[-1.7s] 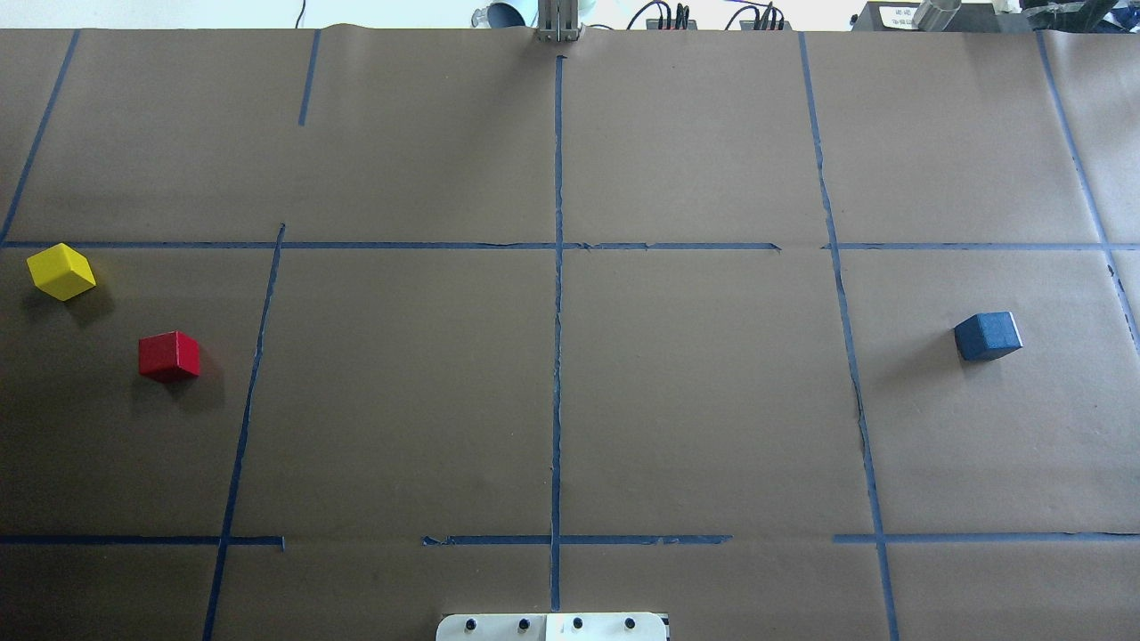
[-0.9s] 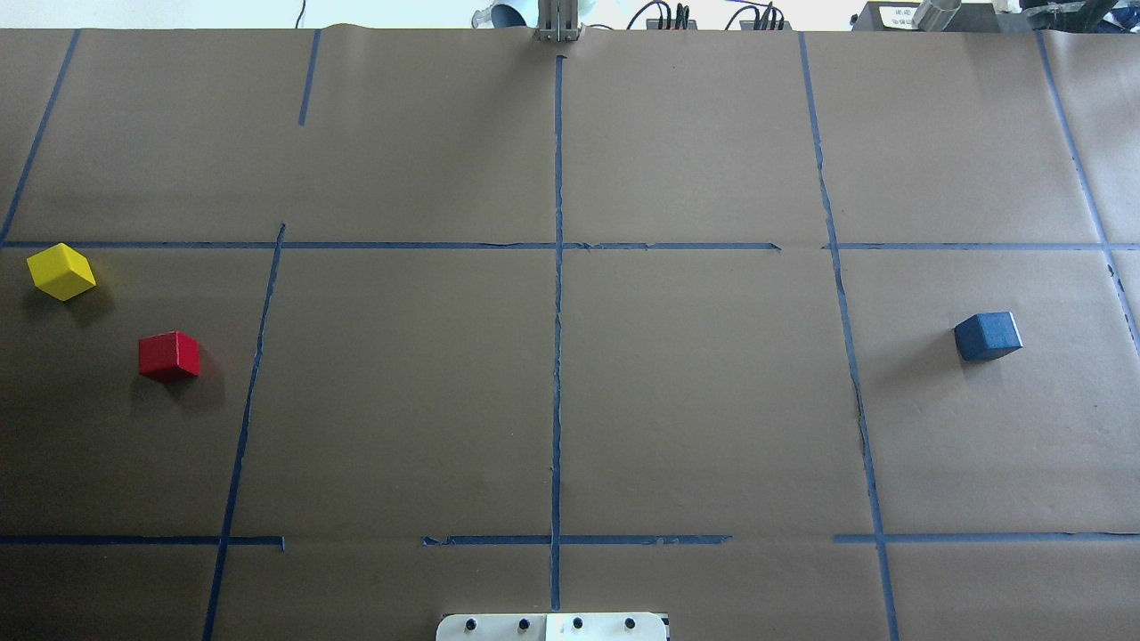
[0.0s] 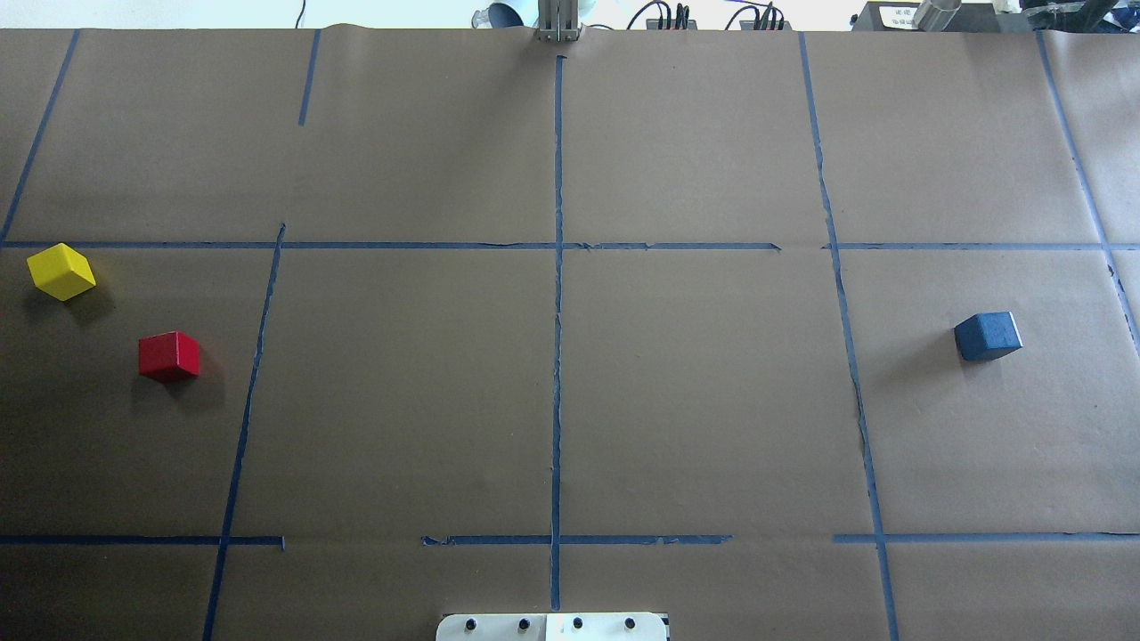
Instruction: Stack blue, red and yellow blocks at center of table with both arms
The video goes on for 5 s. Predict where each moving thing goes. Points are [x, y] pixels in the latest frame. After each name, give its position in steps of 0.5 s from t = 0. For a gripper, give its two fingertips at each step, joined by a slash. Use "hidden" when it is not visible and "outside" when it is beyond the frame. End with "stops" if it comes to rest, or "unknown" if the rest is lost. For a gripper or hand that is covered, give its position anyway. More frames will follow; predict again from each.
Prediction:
blue block: [987, 337] [987, 337] [987, 337] [987, 337] [987, 337] [987, 337] [986, 337] [898, 320] [718, 318] [597, 328] [566, 341]
robot's right gripper: outside outside [1068, 311]/[1117, 292] [1010, 334]/[1061, 317] [987, 347]/[1038, 329] [966, 340]/[1015, 324] [963, 335]/[1001, 328] [892, 311]/[925, 309] [688, 303]/[725, 310] [564, 318]/[602, 326] [552, 332]/[590, 339]

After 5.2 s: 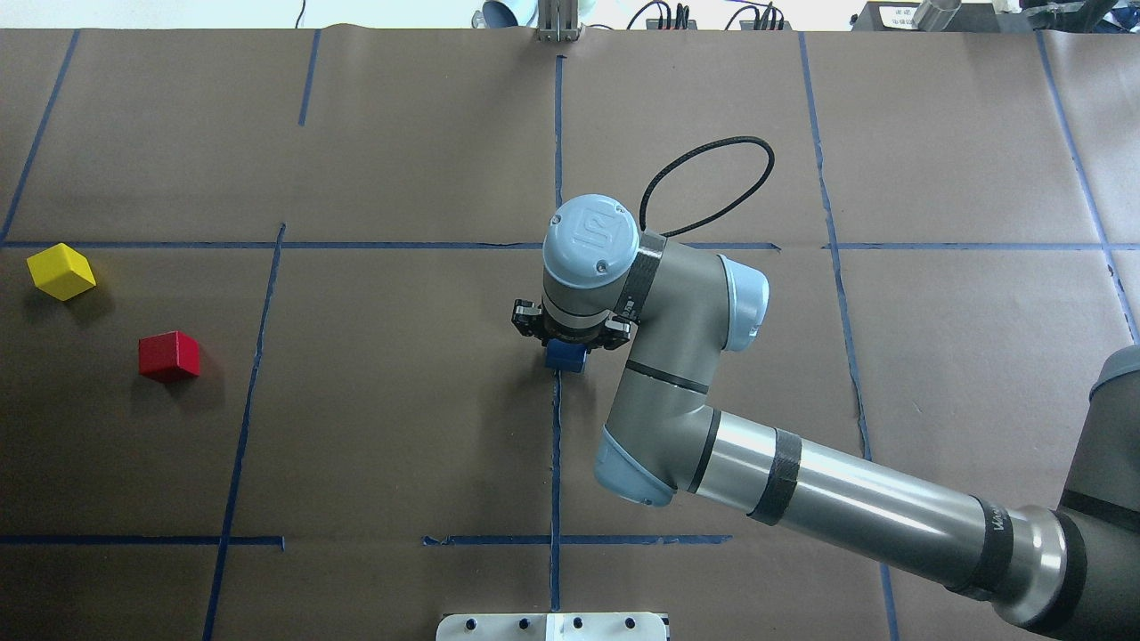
red block: [169, 356] [169, 356] [169, 356] [169, 356] [169, 356] [169, 356] [169, 356] [169, 357] [169, 357] [179, 352] [248, 334]
robot's left gripper: outside outside outside outside outside [29, 333]/[94, 331] [145, 349]/[212, 335] [142, 353]/[209, 338] [142, 360]/[208, 347] [158, 365]/[203, 357] [223, 334]/[262, 328]
robot's right gripper: [550, 340]/[588, 346] [545, 349]/[583, 353] [542, 352]/[580, 353] [520, 345]/[585, 343] [573, 292]/[648, 296] [729, 247]/[807, 254] [790, 235]/[868, 241] [793, 237]/[871, 242] [793, 237]/[871, 242] [792, 238]/[870, 243] [802, 230]/[881, 236]

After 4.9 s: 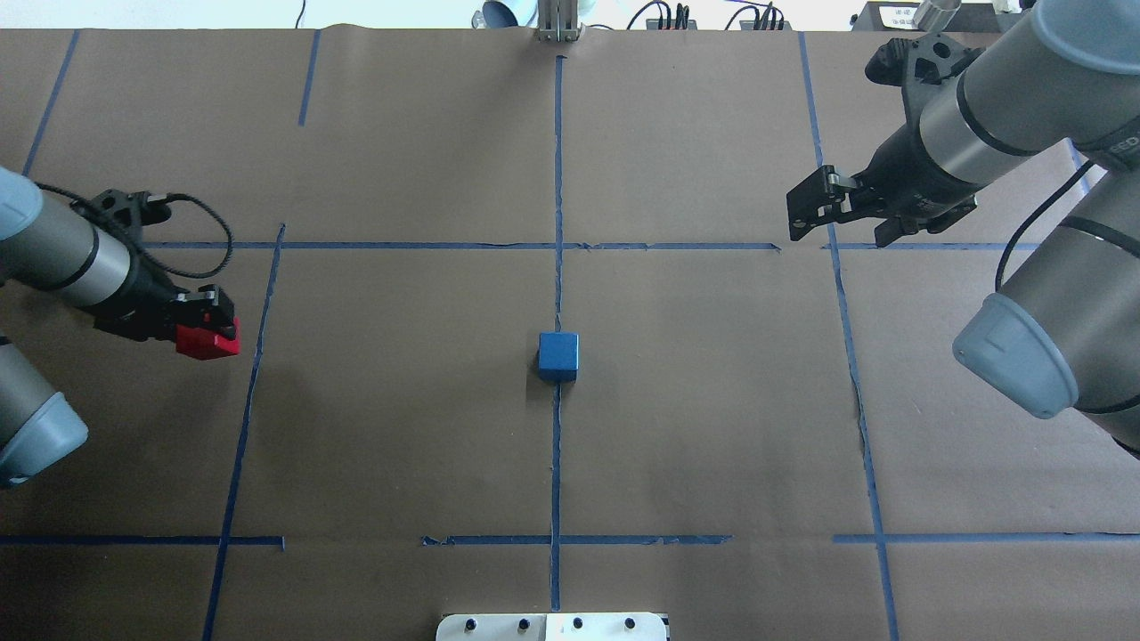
red block: [208, 335] [399, 330] [527, 323] [556, 333] [559, 347] stops
robot's left gripper: [199, 344]/[238, 337] [375, 333]/[415, 331] [514, 326]/[556, 327] [541, 338]/[582, 340] [542, 354]/[583, 354] [542, 351]/[583, 352] [544, 348]/[584, 349] [542, 349]/[583, 349] [539, 350]/[580, 350] [531, 349]/[593, 350] [529, 324]/[602, 323]
robot's right gripper: [796, 233]/[875, 239] [885, 210]/[964, 215] [1002, 204]/[1077, 208] stops

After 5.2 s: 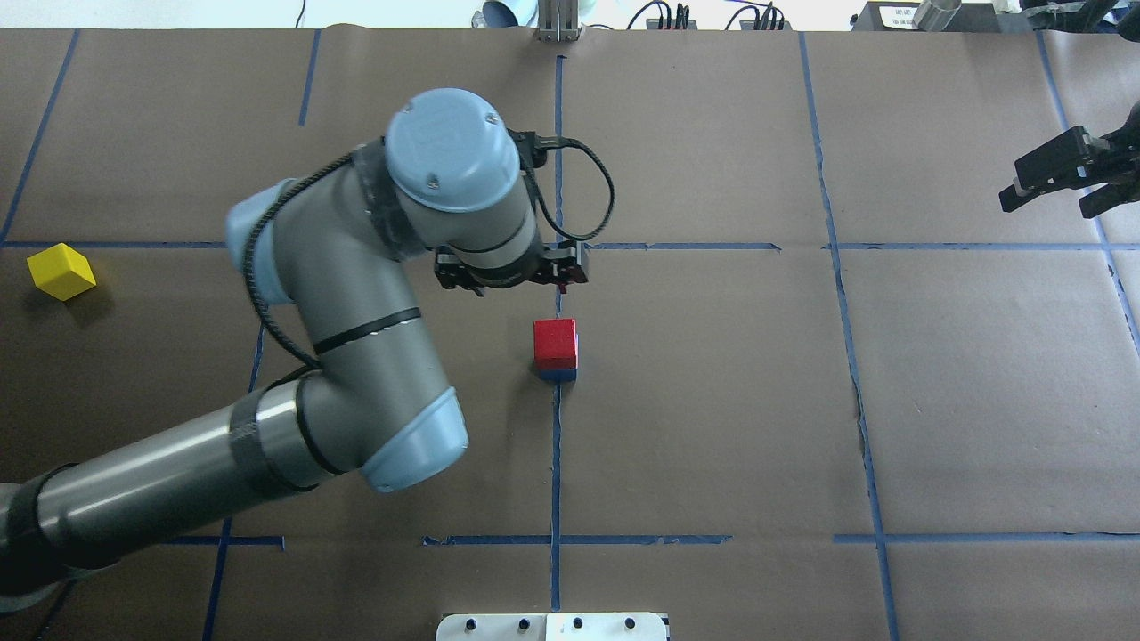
yellow block: [61, 271] hidden hidden hidden [61, 271] [61, 271] [61, 270] [63, 267] [64, 264] [99, 251] [226, 211]
robot's left gripper: [487, 294]/[562, 292] [322, 256]/[397, 263] [130, 258]/[206, 255] [2, 259]/[70, 243] outside/[48, 238] [18, 281]/[80, 252] [28, 292]/[90, 264] [32, 288]/[93, 260] [39, 285]/[90, 262] [66, 255]/[102, 240] [203, 215]/[241, 204]

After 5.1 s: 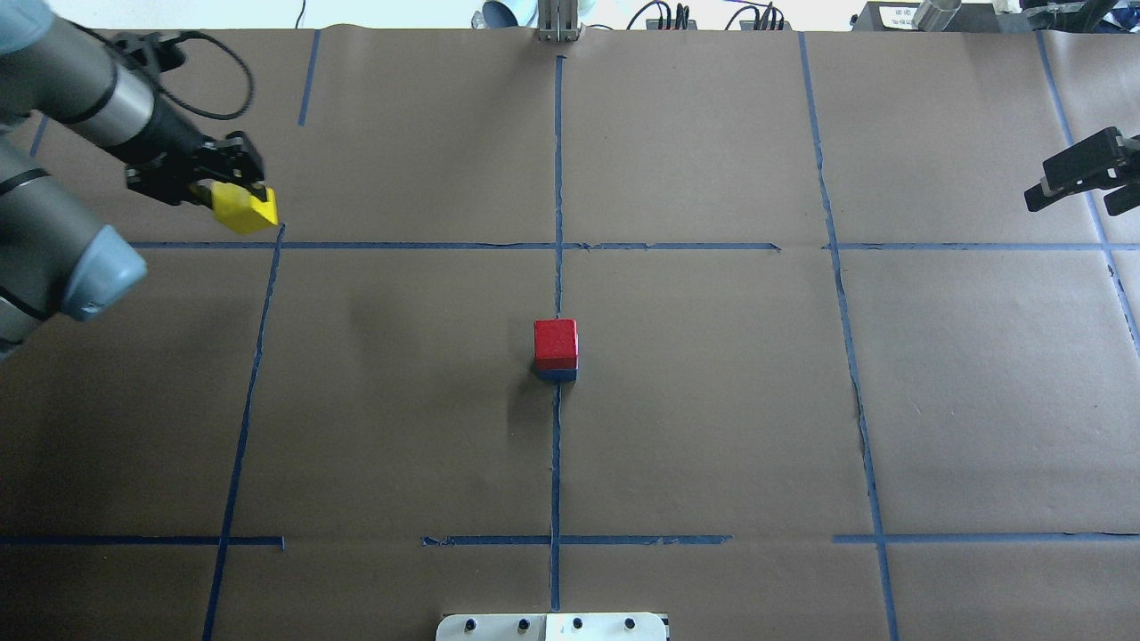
yellow block: [244, 205] [415, 258] [518, 300] [552, 323] [558, 329] stops
robot's left gripper: [232, 216]/[270, 205] [404, 261]/[450, 256] [511, 298]/[556, 296] [532, 327]/[576, 325] [538, 330]/[581, 329] [539, 334]/[584, 332] [526, 326]/[600, 325] [499, 275]/[579, 271] [330, 237]/[412, 245] [51, 209]/[128, 238] outside
robot's right gripper: [1032, 204]/[1106, 207] [1064, 204]/[1138, 205] [1069, 207]/outside [1069, 208]/outside [1068, 208]/outside [1068, 207]/outside [1068, 207]/outside [1068, 207]/outside [1097, 197]/outside outside outside

